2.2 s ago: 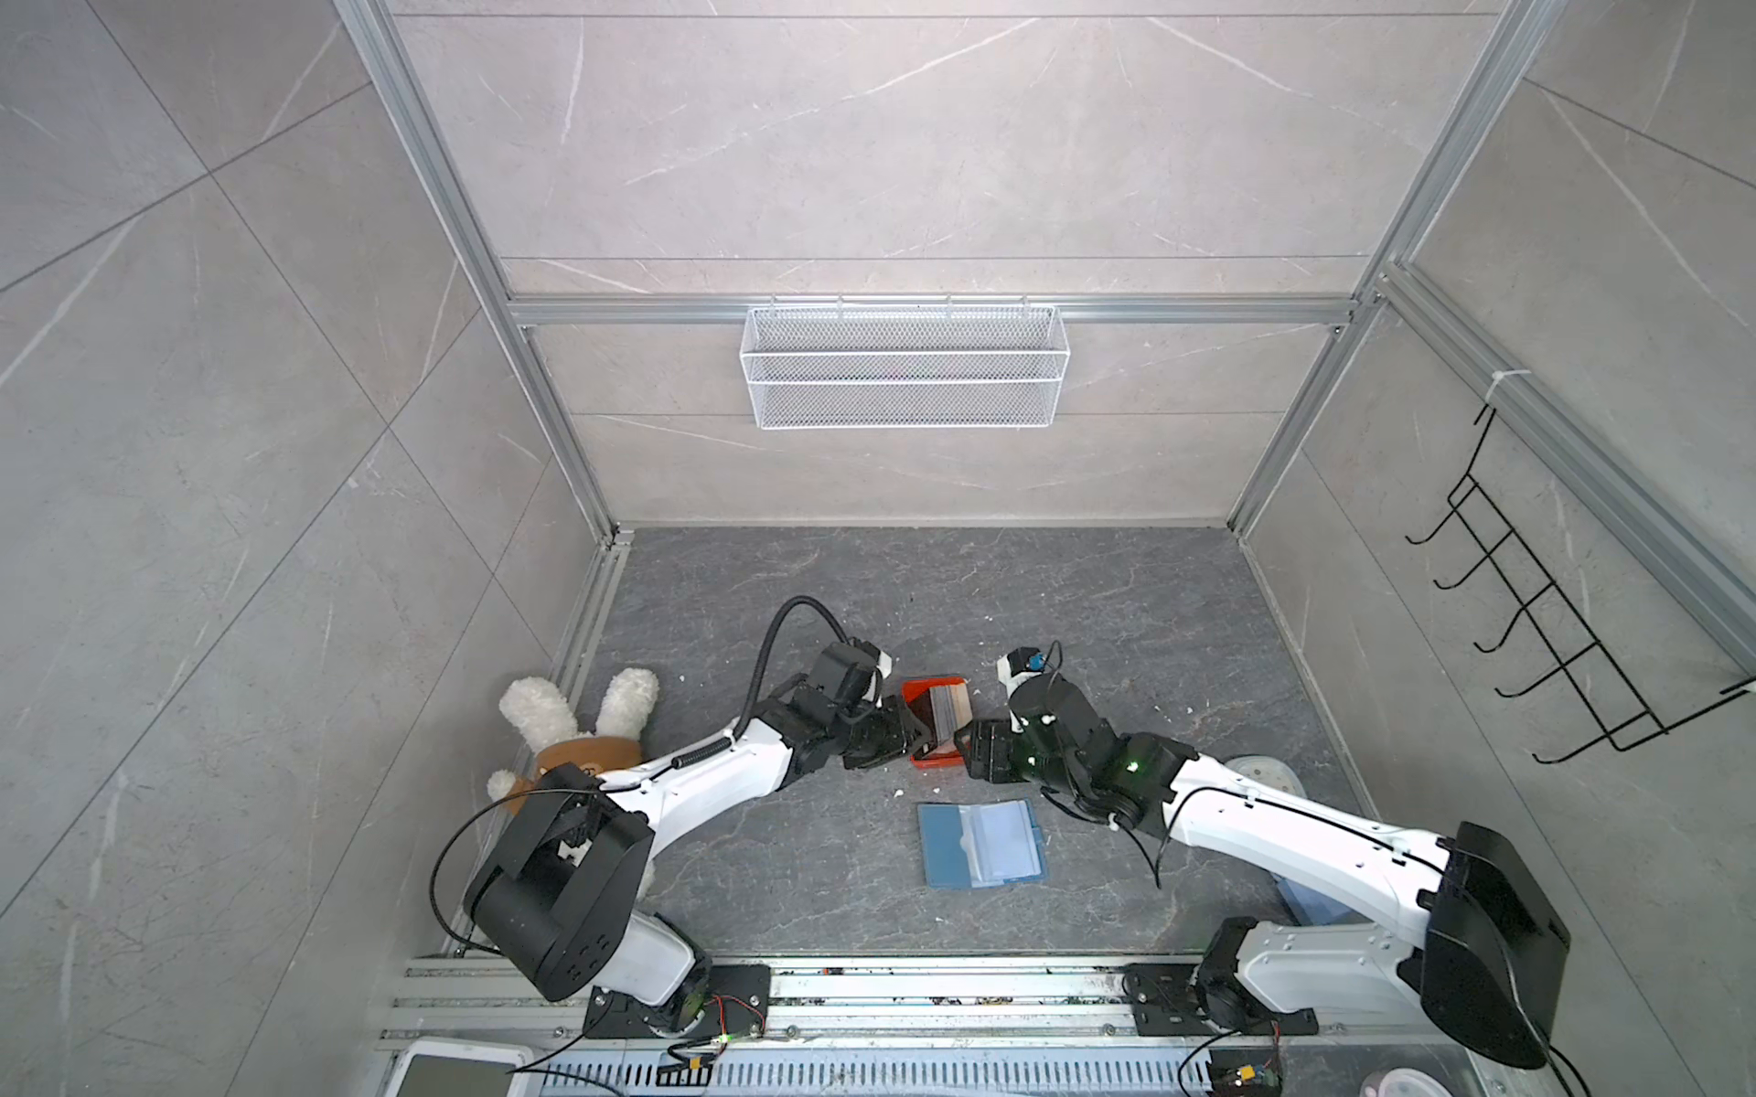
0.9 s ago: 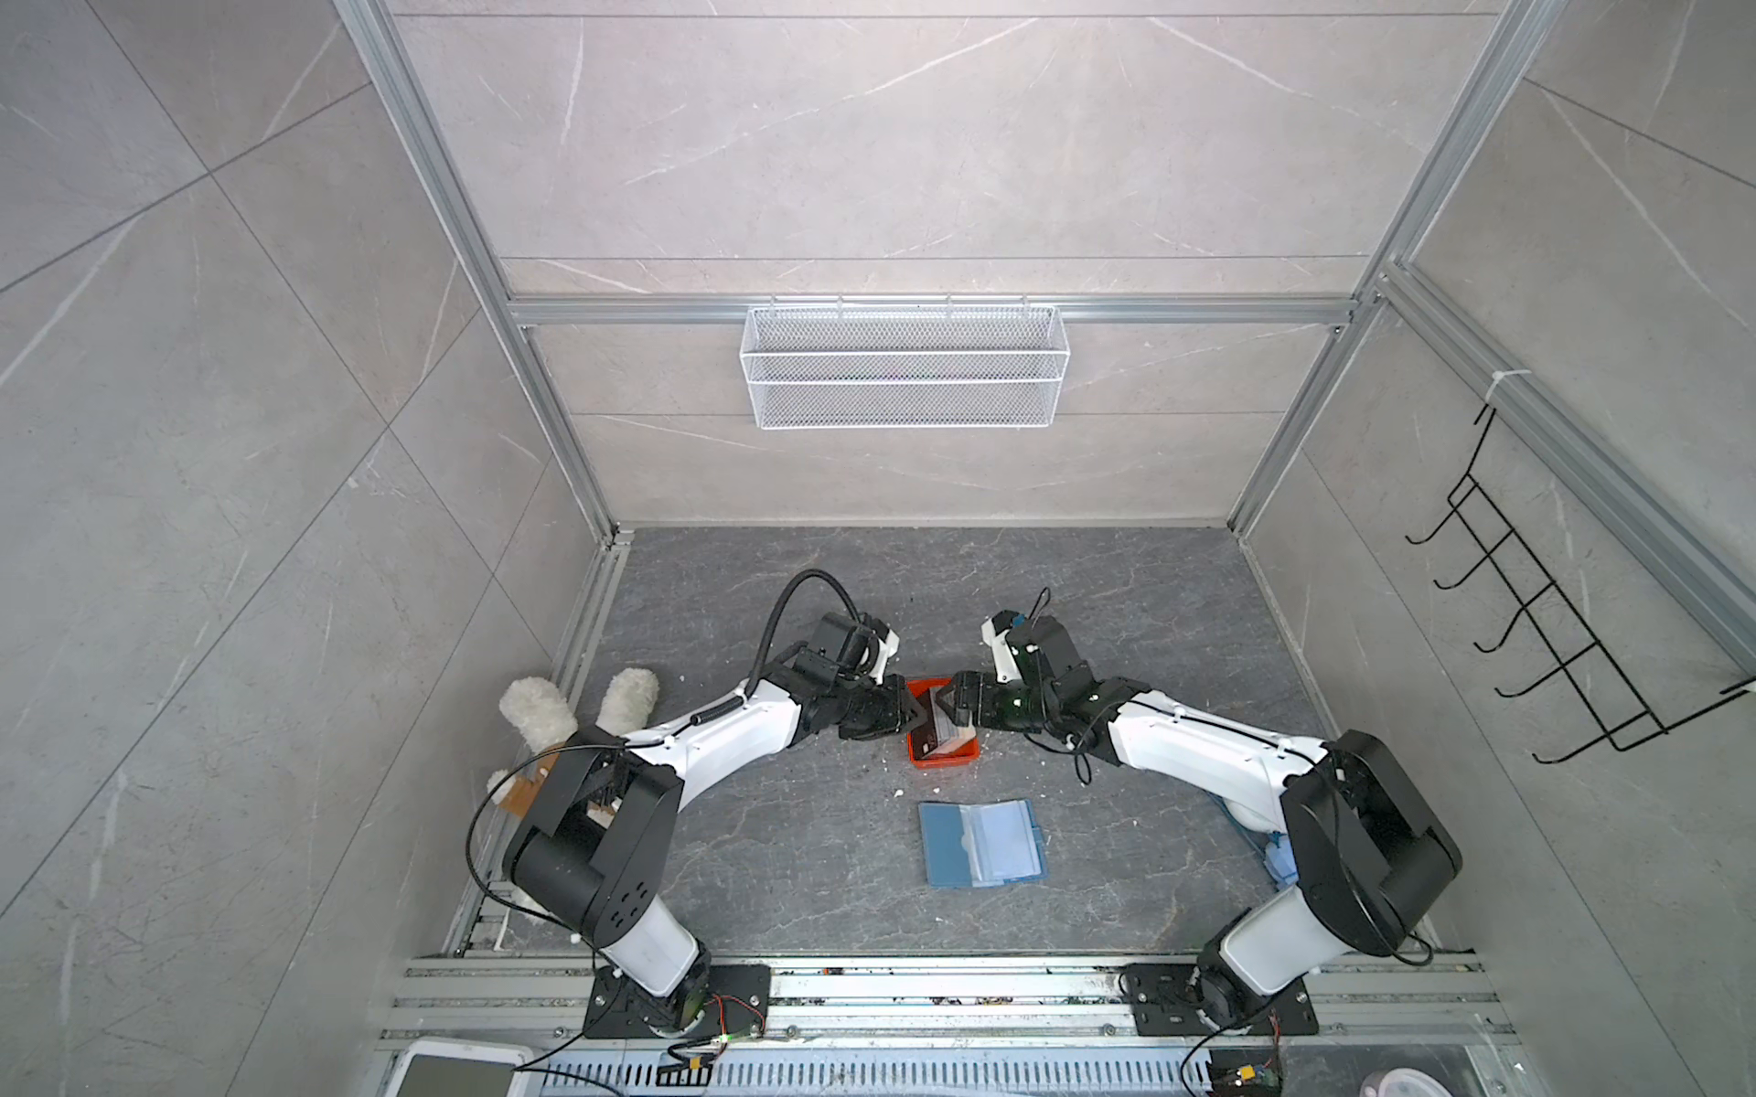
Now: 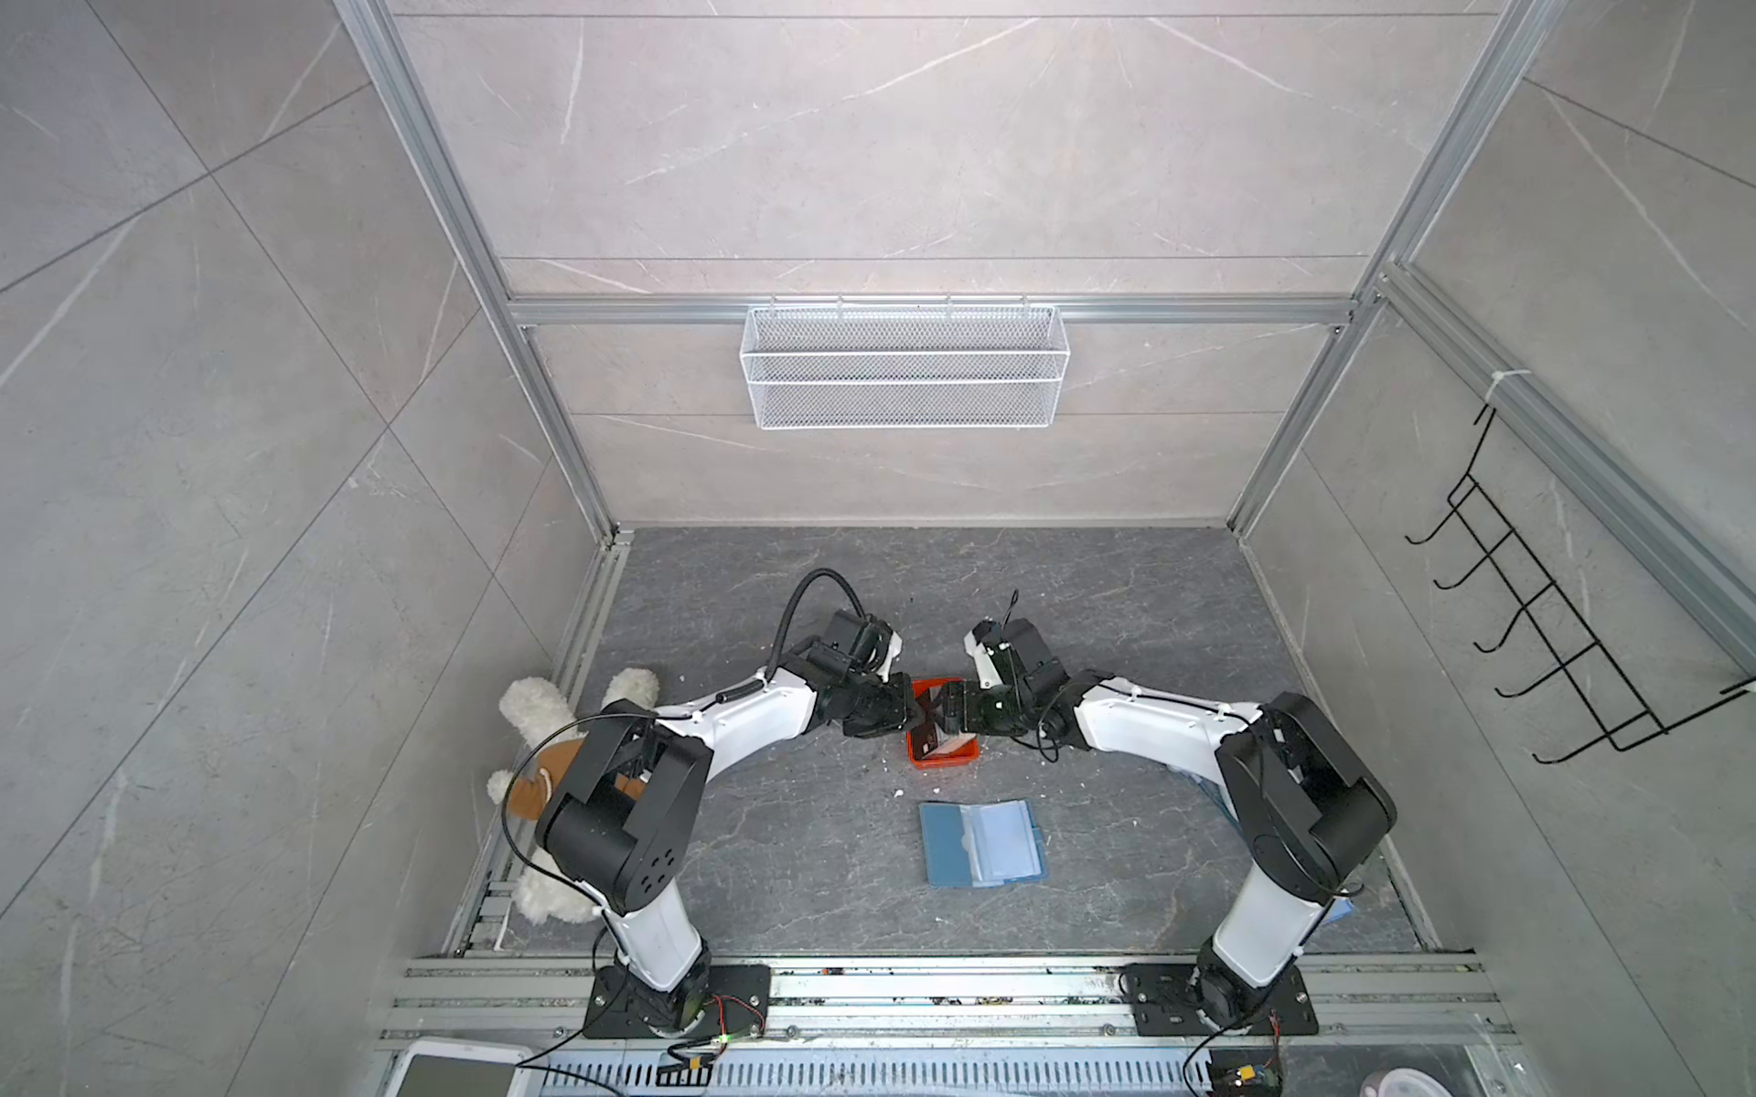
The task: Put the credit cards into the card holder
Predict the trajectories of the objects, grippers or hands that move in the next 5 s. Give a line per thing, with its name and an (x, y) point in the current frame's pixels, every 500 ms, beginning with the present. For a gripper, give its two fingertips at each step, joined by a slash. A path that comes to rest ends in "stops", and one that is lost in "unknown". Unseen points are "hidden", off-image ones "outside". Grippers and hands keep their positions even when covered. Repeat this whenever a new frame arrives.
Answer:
black credit card: (927, 721) (927, 721) (927, 721) (927, 721) (927, 721) (930, 721) (933, 721) (933, 721) (933, 721) (943, 711) (979, 695)
right gripper: (930, 702)/(938, 730) (930, 705)/(938, 732) (930, 705)/(936, 732) (930, 705)/(936, 732) (930, 705)/(936, 732) (933, 702)/(938, 730) (949, 694)/(952, 724) (943, 706)/(946, 732) (938, 717)/(941, 737) (953, 715)/(956, 728) (996, 706)/(999, 717)

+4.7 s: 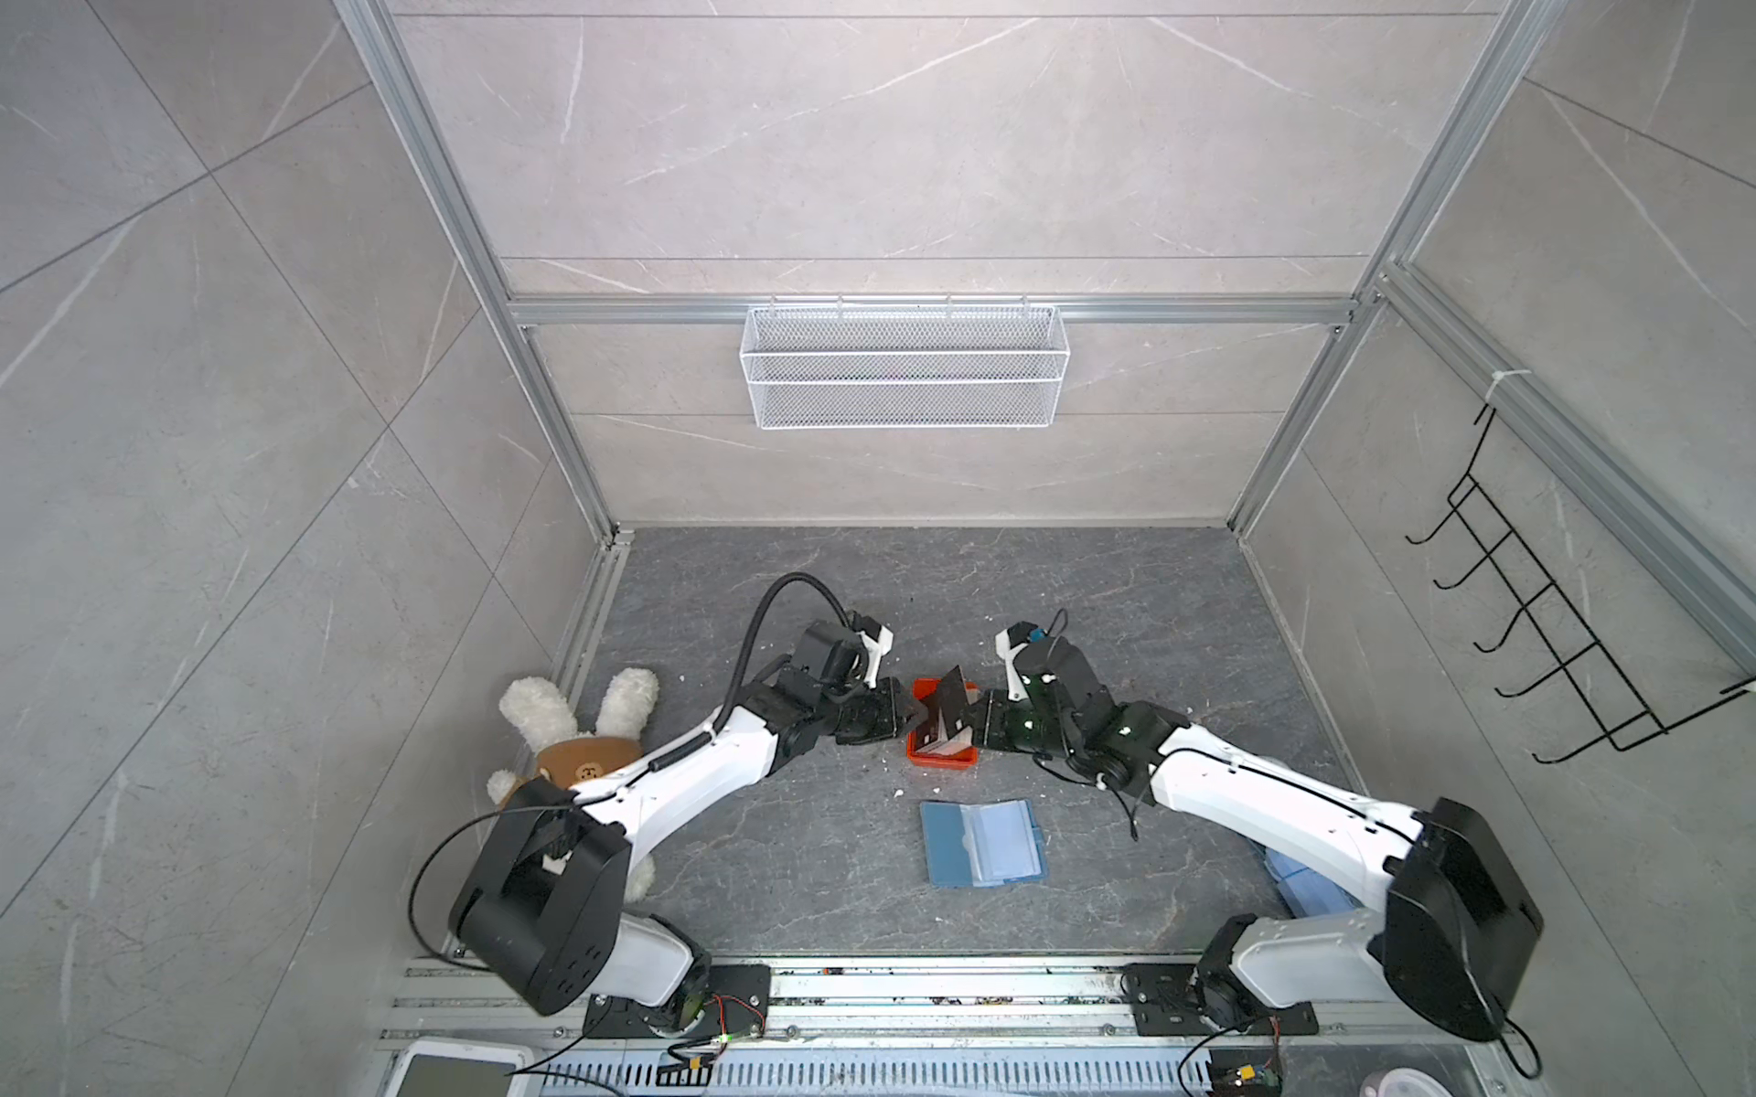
black credit card: (949, 705) (999, 688) (999, 686) (999, 688) (999, 691) (990, 721) (977, 771) (969, 809) (961, 826) stops
left gripper: (922, 710)/(919, 727) (938, 721)/(936, 738) (968, 713)/(961, 736) (984, 705)/(977, 728) (988, 699)/(984, 715) (981, 725)/(979, 736) (969, 768)/(969, 779) (958, 806)/(958, 817) (953, 820)/(953, 831) stops
right gripper: (963, 713)/(966, 724) (1018, 702)/(1021, 713) (1020, 702)/(1023, 713) (1021, 703)/(1023, 714) (1021, 705)/(1025, 719) (1030, 728)/(1034, 743) (1045, 768)/(1048, 779) (1043, 795)/(1045, 806) (1025, 820)/(1028, 831) stops

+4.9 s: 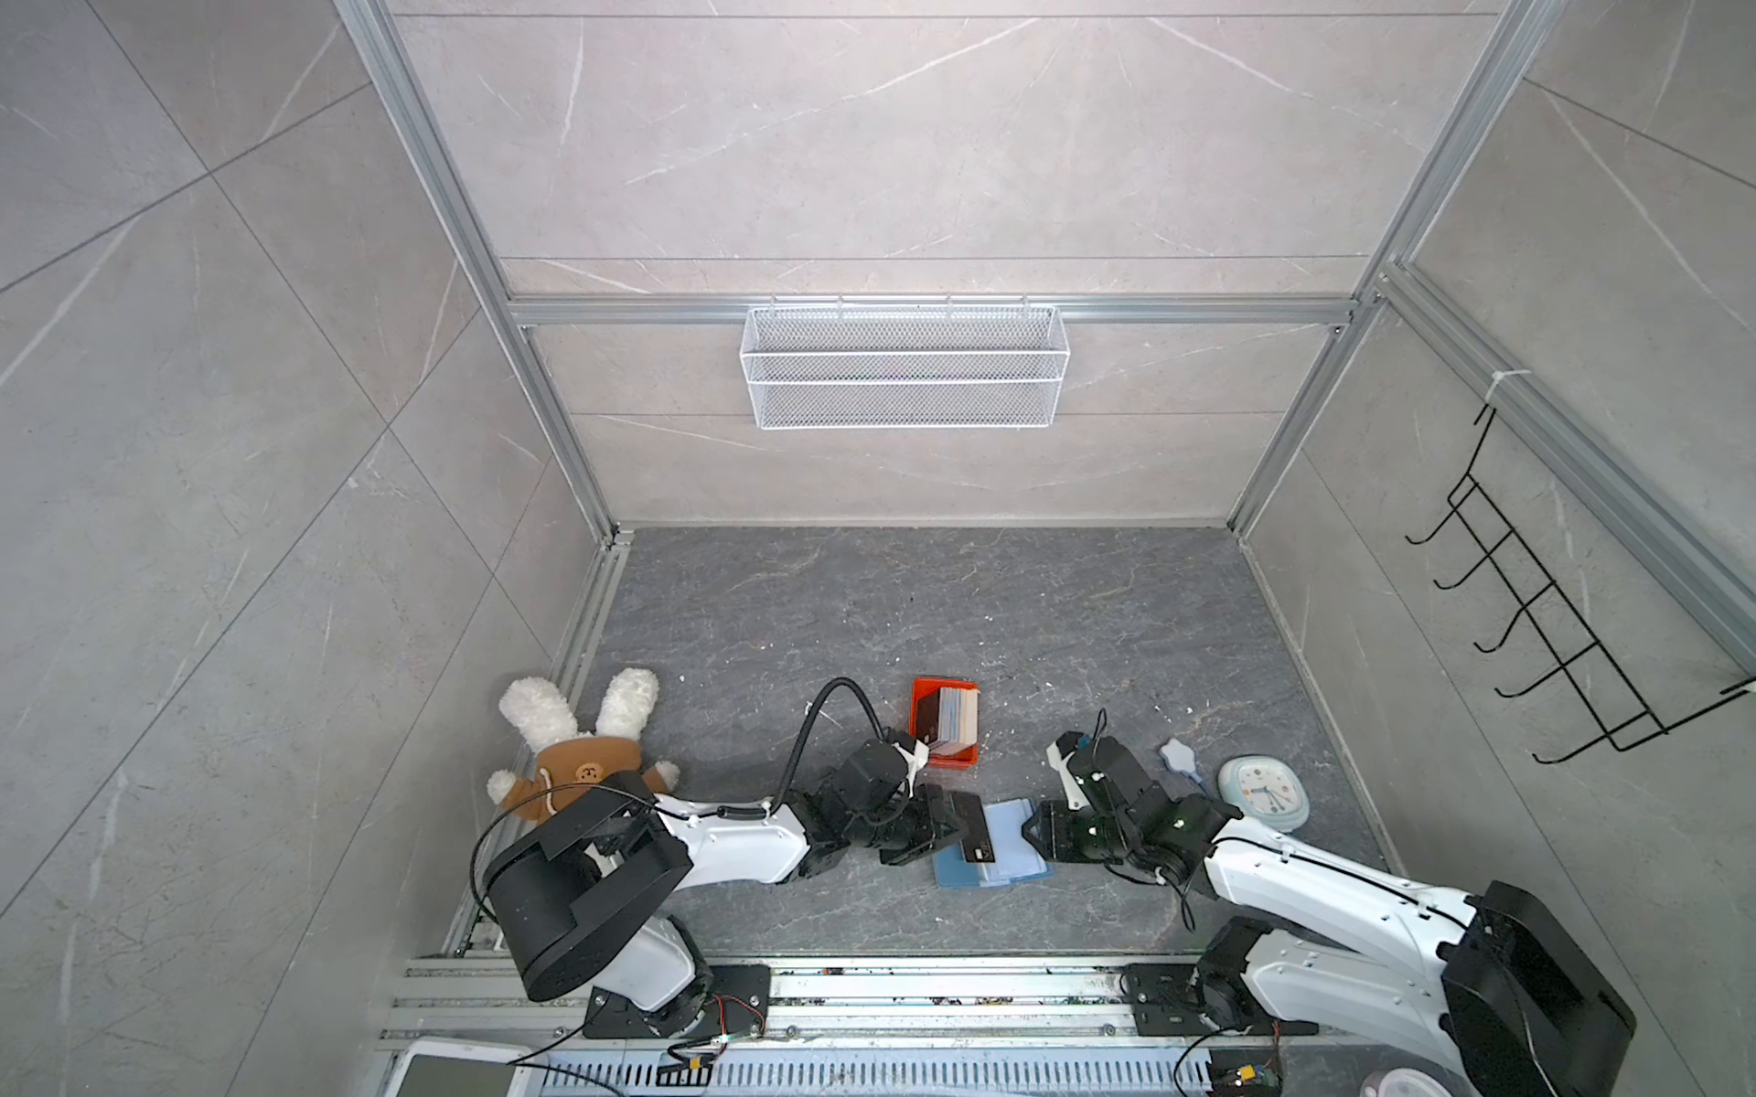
black credit card: (971, 828) (974, 833) (977, 837) (982, 839) (979, 839) (977, 842) (981, 842) (997, 837) stops

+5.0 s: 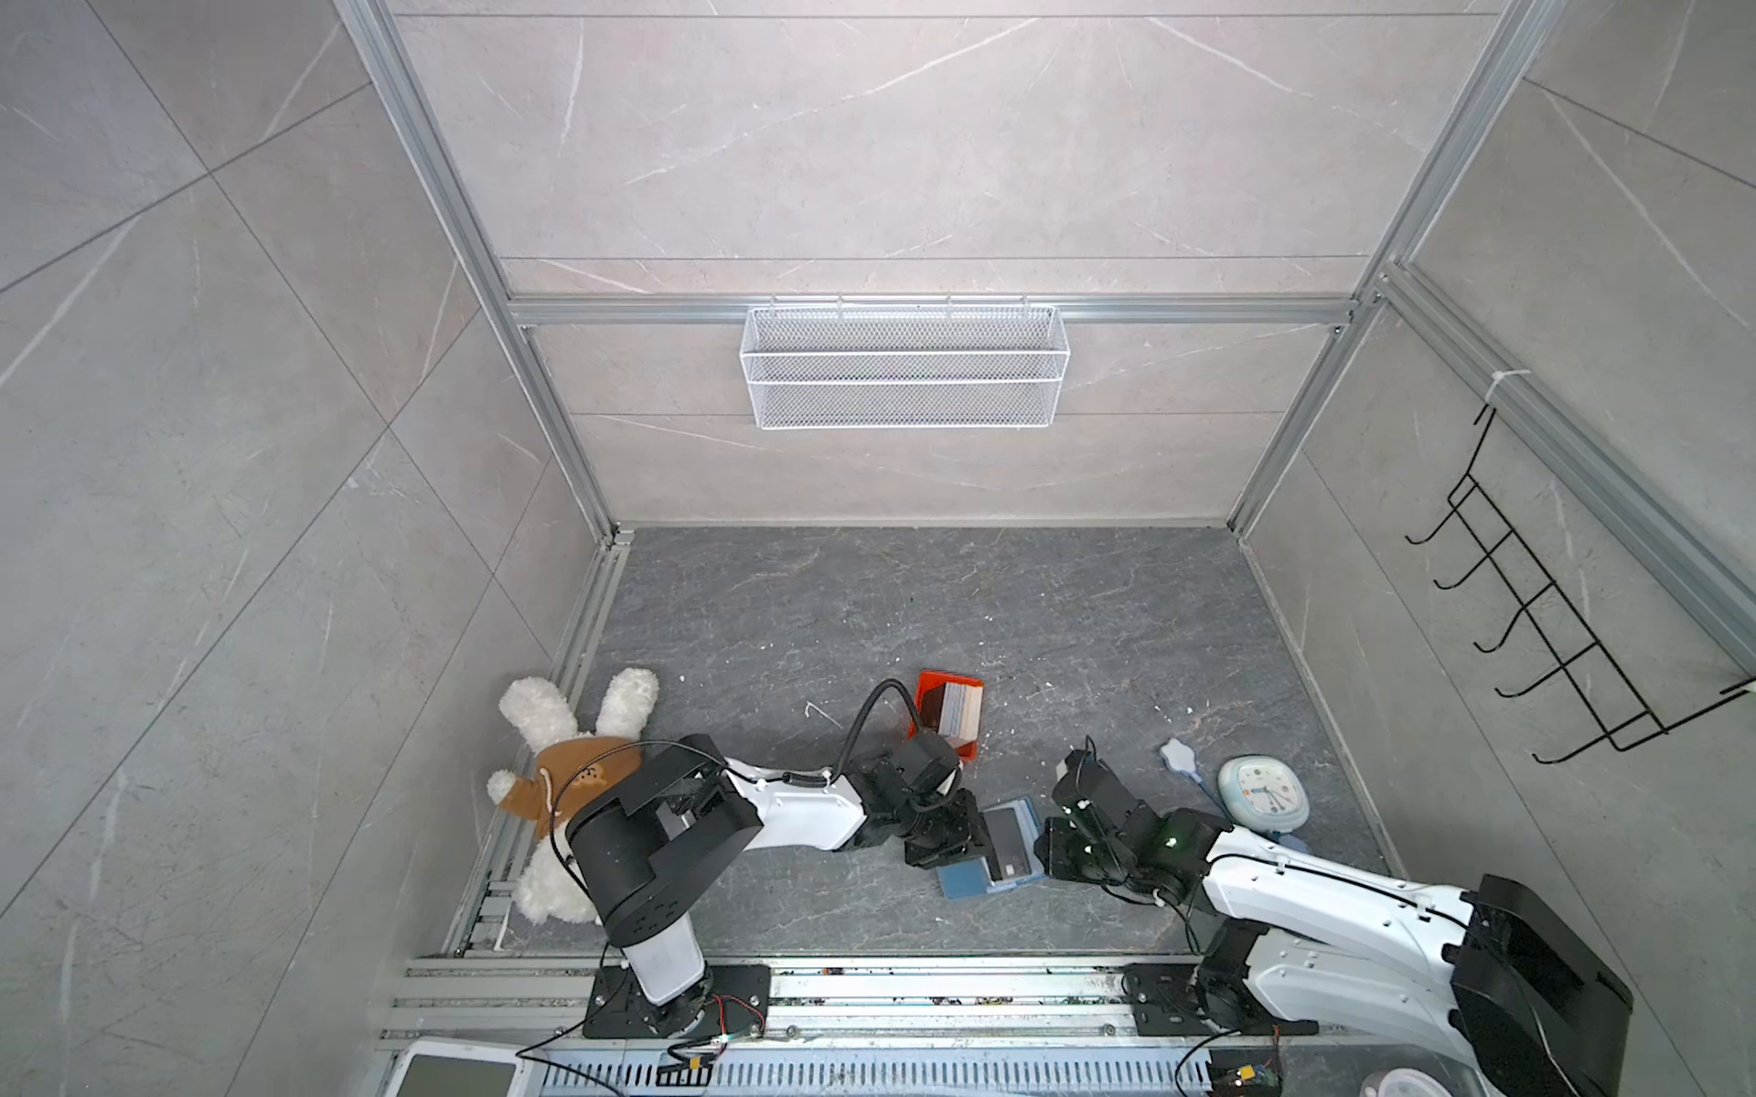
black credit card: (1004, 845) (1004, 847) (996, 847) (996, 847) (996, 847) (995, 845) (993, 845) hidden hidden (949, 853) (946, 853)
left gripper: (982, 839)/(979, 853) (988, 847)/(982, 858) (977, 845)/(971, 856) (974, 845)/(969, 856) (974, 847)/(969, 858) (973, 848)/(967, 859) (967, 850)/(961, 861) (959, 850)/(954, 861) (949, 852)/(943, 863) (947, 853)/(941, 864) (925, 840)/(917, 853)
right gripper: (1034, 842)/(1040, 856) (1021, 842)/(1026, 856) (1015, 847)/(1021, 858) (1020, 840)/(1026, 853) (1005, 844)/(1010, 855) (992, 842)/(997, 853) (972, 843)/(978, 854) (965, 849)/(970, 860) (954, 852)/(960, 863) (978, 849)/(986, 864) (1016, 842)/(1022, 864)

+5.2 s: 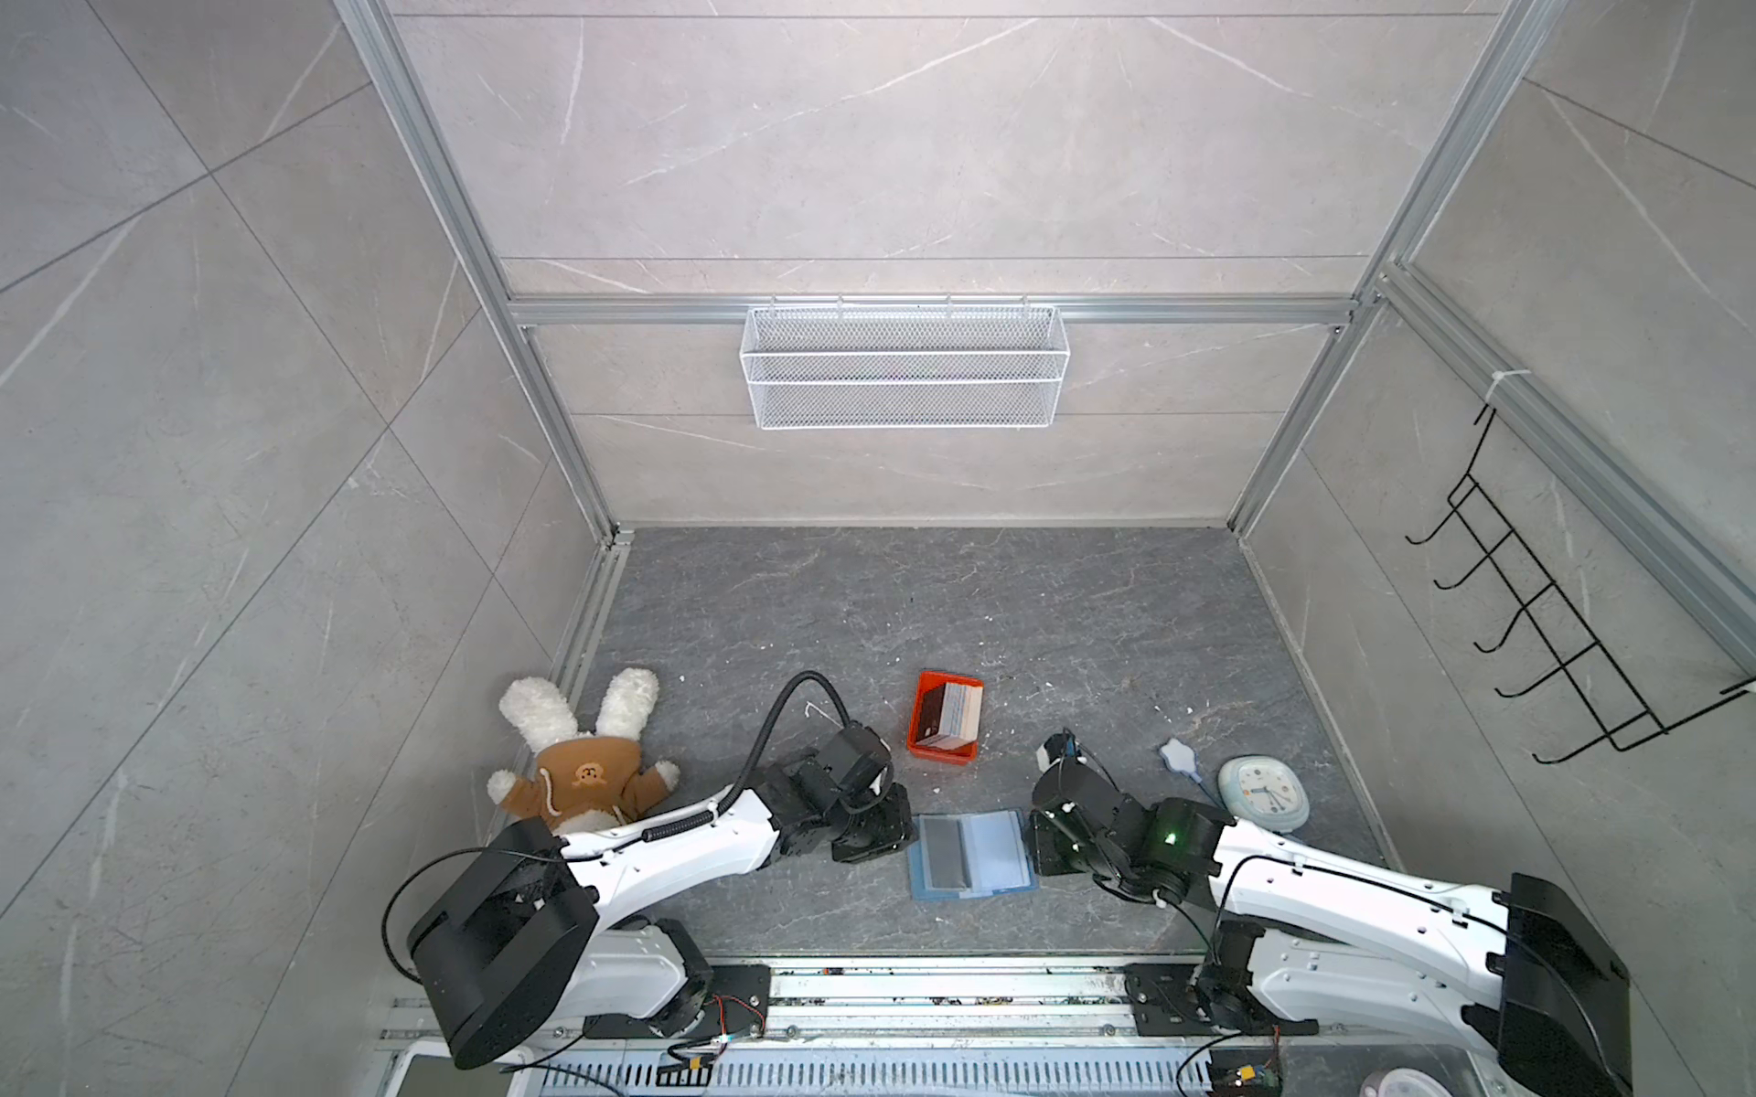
left gripper: (914, 834)/(905, 847) (963, 838)/(955, 849) (974, 848)/(966, 859) (974, 855)/(966, 866) stops

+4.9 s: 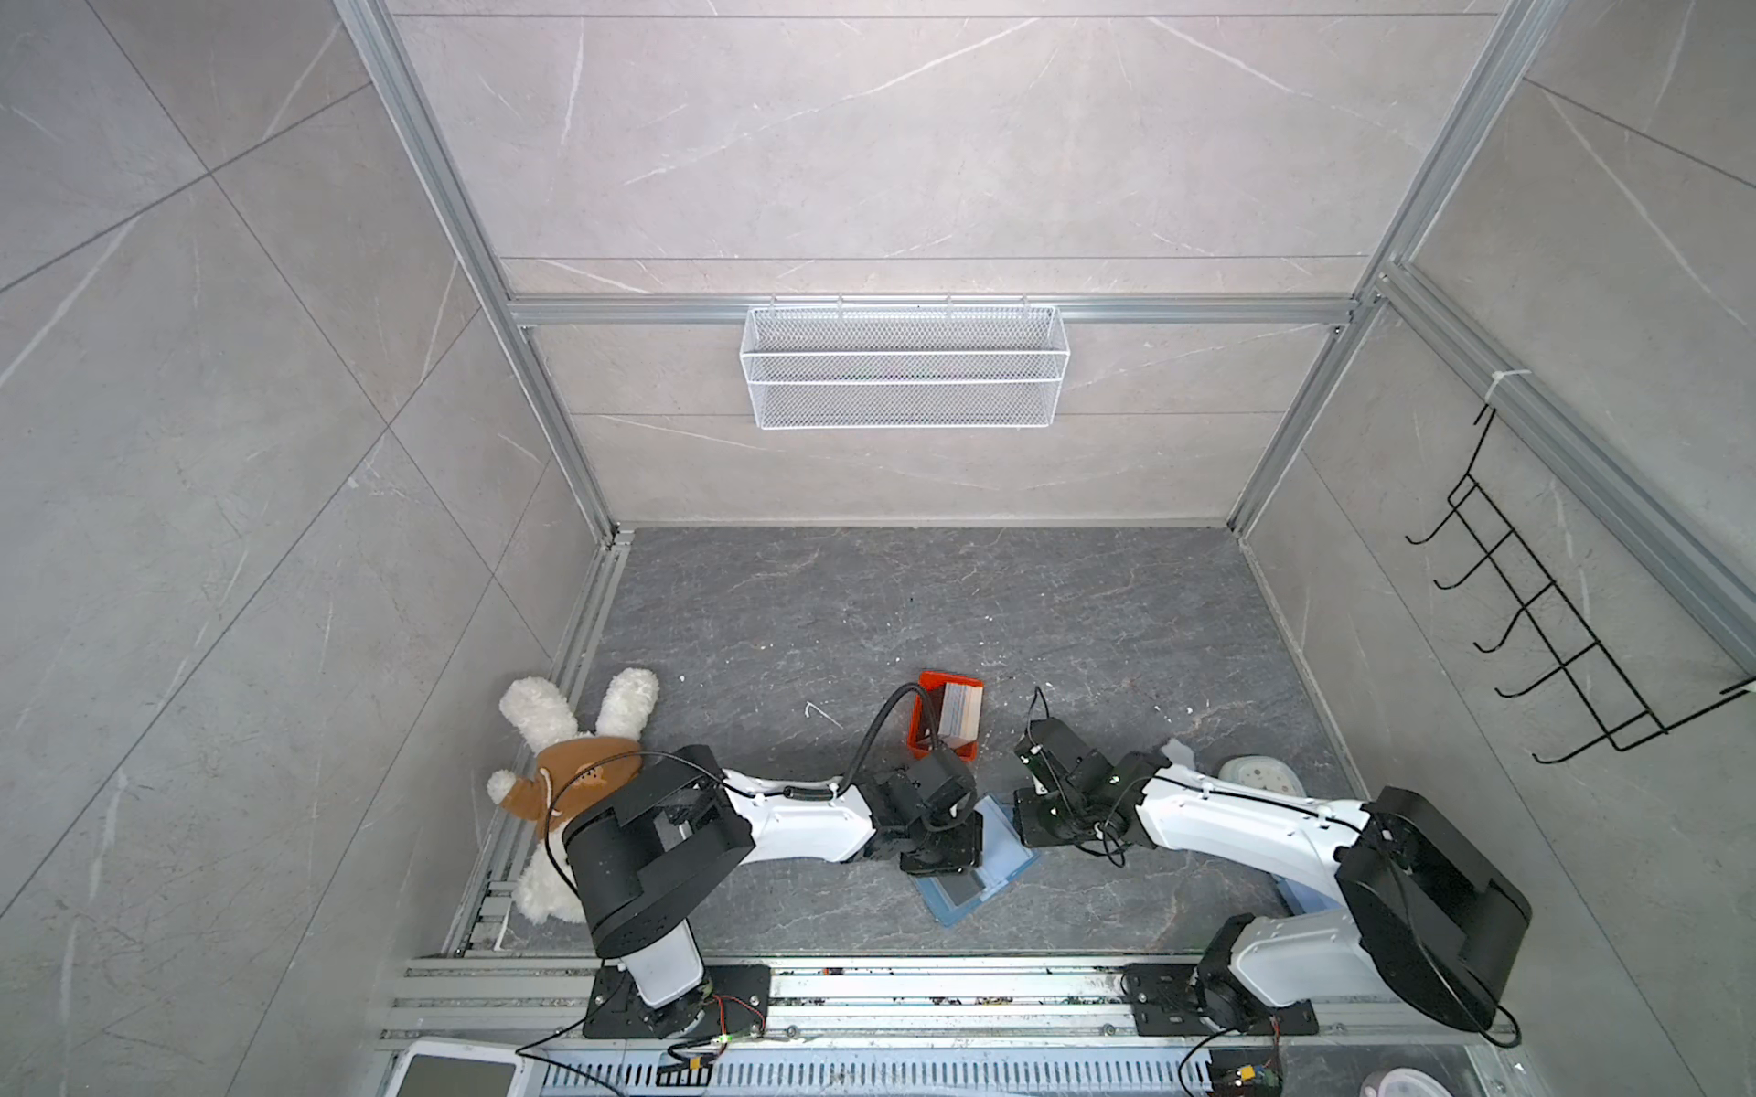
left gripper: (977, 861)/(969, 872) (977, 867)/(969, 878) (977, 869)/(969, 880) (933, 751)/(925, 768) (905, 709)/(897, 726) (918, 692)/(909, 711) (923, 697)/(915, 716) (929, 701)/(921, 718) (938, 702)/(930, 719) (952, 708)/(944, 724) (952, 708)/(944, 724)
right gripper: (1015, 815)/(1023, 836) (1018, 798)/(1026, 820) (1043, 790)/(1048, 812) (1004, 743)/(1010, 768) (949, 704)/(952, 731) (937, 699)/(940, 726) (932, 700)/(937, 724) (939, 702)/(945, 726) (949, 705)/(955, 730) (969, 702)/(971, 730) (969, 702)/(971, 730)

